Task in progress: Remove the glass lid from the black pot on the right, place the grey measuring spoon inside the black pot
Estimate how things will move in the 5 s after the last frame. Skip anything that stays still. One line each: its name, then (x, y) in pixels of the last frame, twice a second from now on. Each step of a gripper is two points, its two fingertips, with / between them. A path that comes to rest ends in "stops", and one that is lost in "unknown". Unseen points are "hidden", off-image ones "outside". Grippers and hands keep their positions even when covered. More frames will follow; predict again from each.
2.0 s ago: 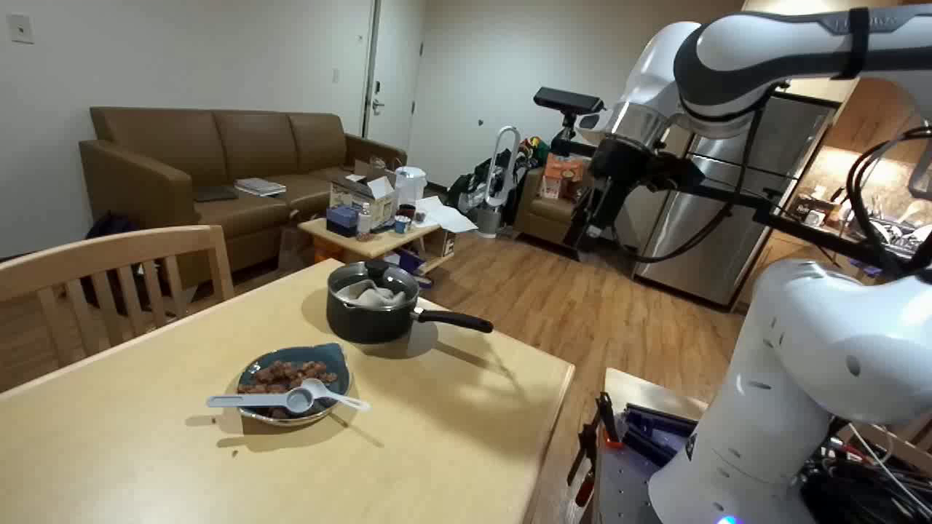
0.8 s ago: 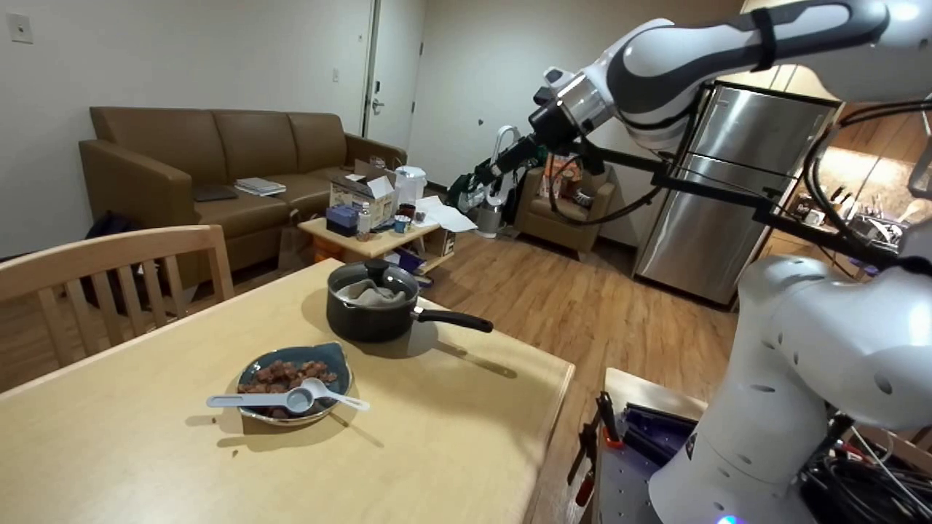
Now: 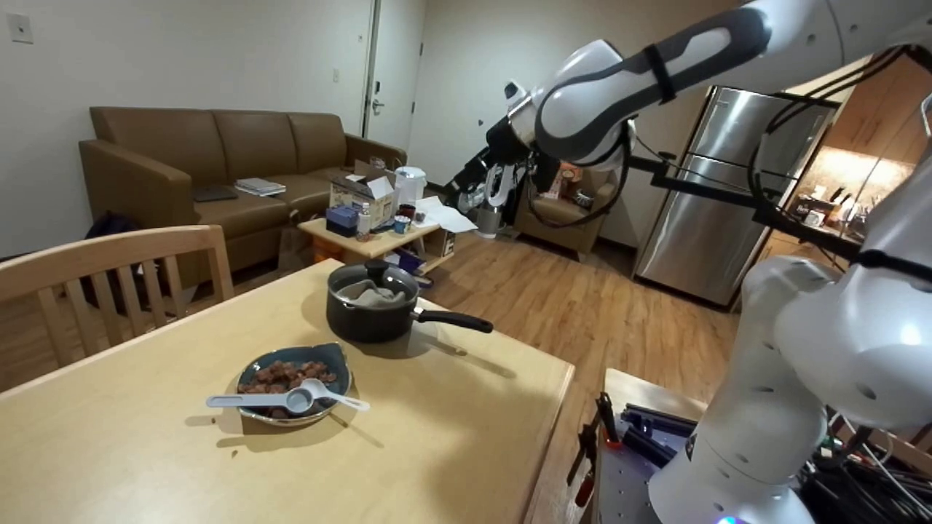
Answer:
gripper: (462, 178)/(446, 193) (443, 214)/(429, 232) (457, 242)/(448, 261) (447, 245)/(439, 264) (417, 239)/(406, 257) (417, 229)/(402, 239) (407, 239)/(396, 249) (392, 246)/(384, 259) (397, 249)/(390, 265) (390, 253)/(385, 268) (375, 264)/(371, 278)

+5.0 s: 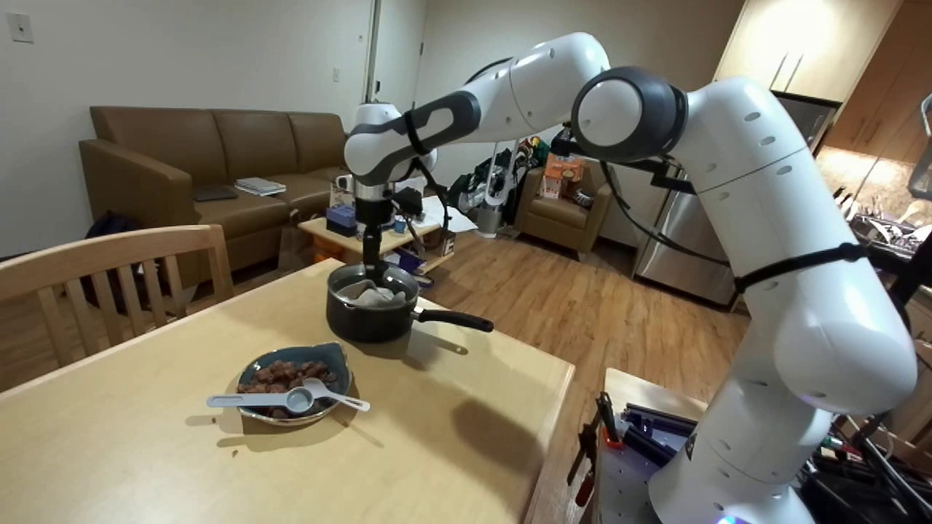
glass lid with black knob: (373, 284) (371, 284) (366, 281) (354, 274) (335, 280) (322, 308) (317, 310) (312, 313) (312, 325) (298, 339) (274, 362)
gripper: (375, 264)/(371, 278) (374, 265)/(371, 275) (366, 261)/(364, 272) (352, 249)/(350, 260) (335, 249)/(335, 261) (316, 281)/(324, 294) (311, 286)/(322, 298) (305, 282)/(319, 294) (304, 299)/(319, 311) (285, 302)/(305, 314) (243, 308)/(271, 320)

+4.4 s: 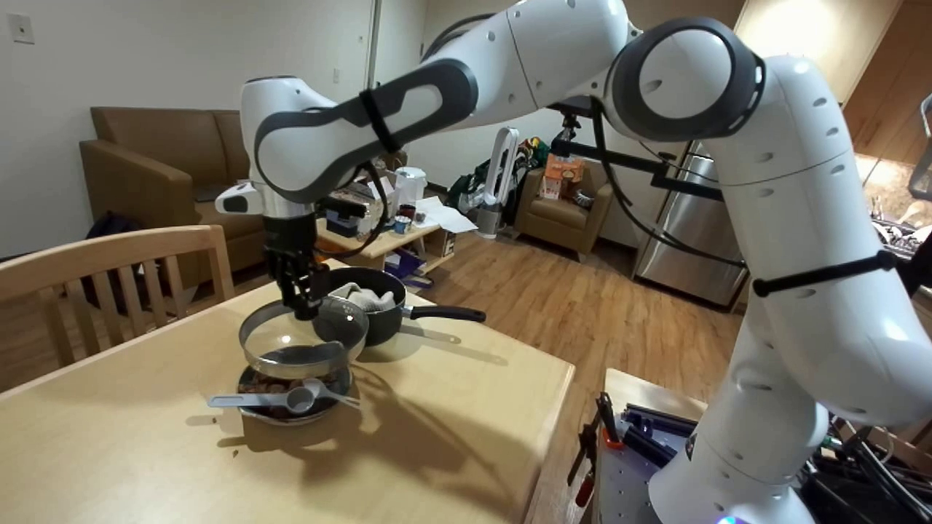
glass lid with black knob: (303, 335) (279, 358) (254, 381) (236, 400) (212, 439) (187, 450) (162, 455) (170, 488) (205, 482) (218, 480) (216, 482)
grey measuring spoon: (265, 400) (265, 400) (265, 400) (265, 400) (267, 404) (284, 426) (291, 435) (291, 435) (291, 435) (321, 419) (349, 396)
gripper: (292, 304)/(311, 316) (251, 300)/(276, 312) (225, 357)/(260, 363) (221, 364)/(258, 370) (192, 416)/(237, 414) (163, 428)/(213, 424) (141, 419)/(194, 415) (126, 483)/(186, 469) (182, 476)/(231, 459) (196, 460)/(242, 443) (211, 474)/(254, 456)

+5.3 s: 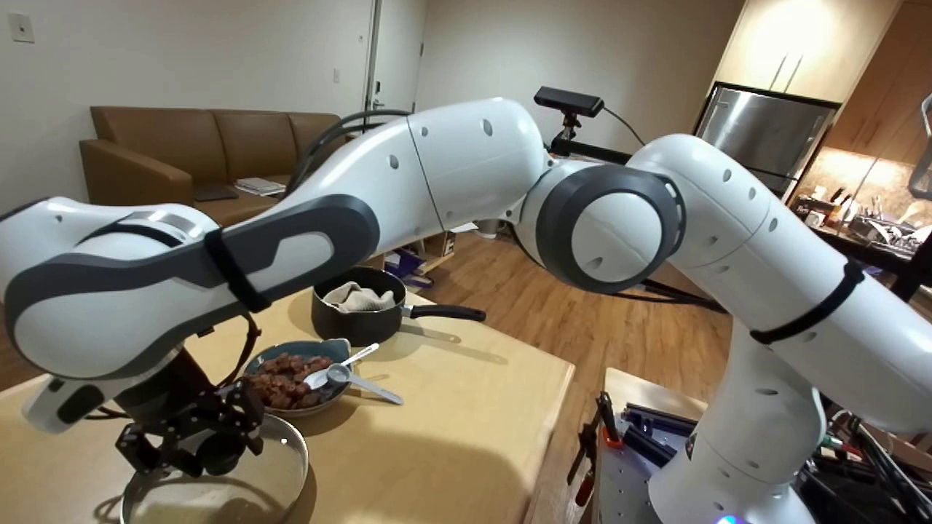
gripper: (205, 473)/(257, 450) (162, 441)/(235, 418) (163, 348)/(223, 352) (216, 307)/(251, 325) (229, 327)/(252, 352) (225, 324)/(248, 350) (214, 295)/(234, 329) (234, 314)/(251, 352) (235, 312)/(250, 353) (277, 293)/(278, 338) (289, 301)/(288, 347)

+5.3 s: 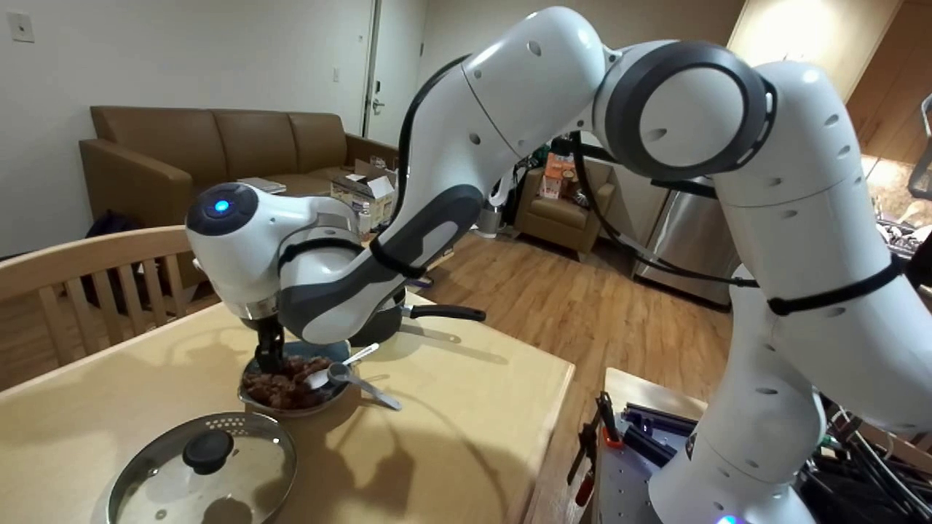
gripper: (282, 315)/(278, 362) (269, 332)/(262, 378) (249, 368)/(248, 412) (289, 372)/(291, 407) (354, 377)/(350, 415) (385, 371)/(373, 410) (373, 367)/(358, 405) (364, 369)/(348, 407) (361, 368)/(343, 404) (358, 384)/(347, 406) (354, 389)/(352, 392)

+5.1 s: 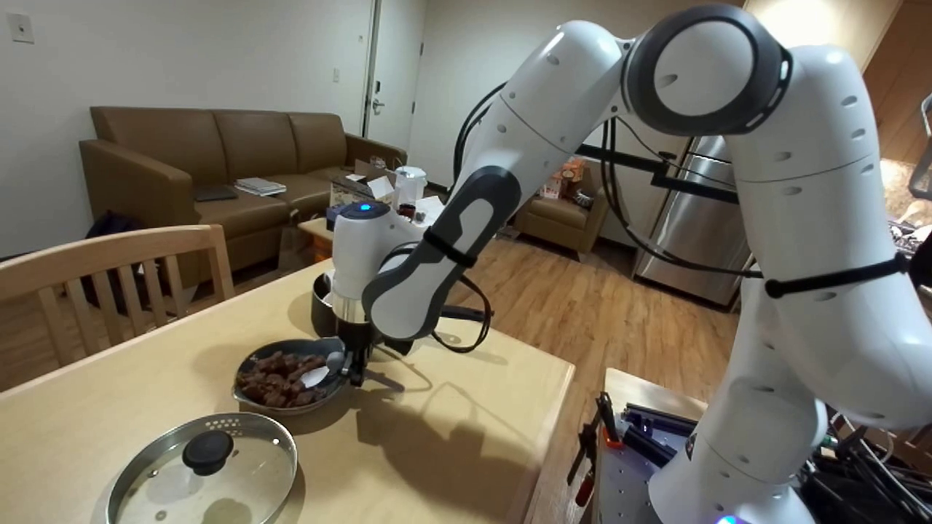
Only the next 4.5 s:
grey measuring spoon: (358, 371) (377, 321) (391, 291) (386, 257) (390, 224) (394, 233) (399, 241) (400, 245) stops
gripper: (357, 383)/(357, 384) (372, 335)/(371, 336) (384, 298)/(383, 299) (374, 267)/(372, 268) (382, 230)/(381, 231) (393, 251)/(391, 251) (405, 260)/(404, 261) (417, 269)/(415, 270) (413, 267)/(412, 268) (409, 276)/(408, 276)

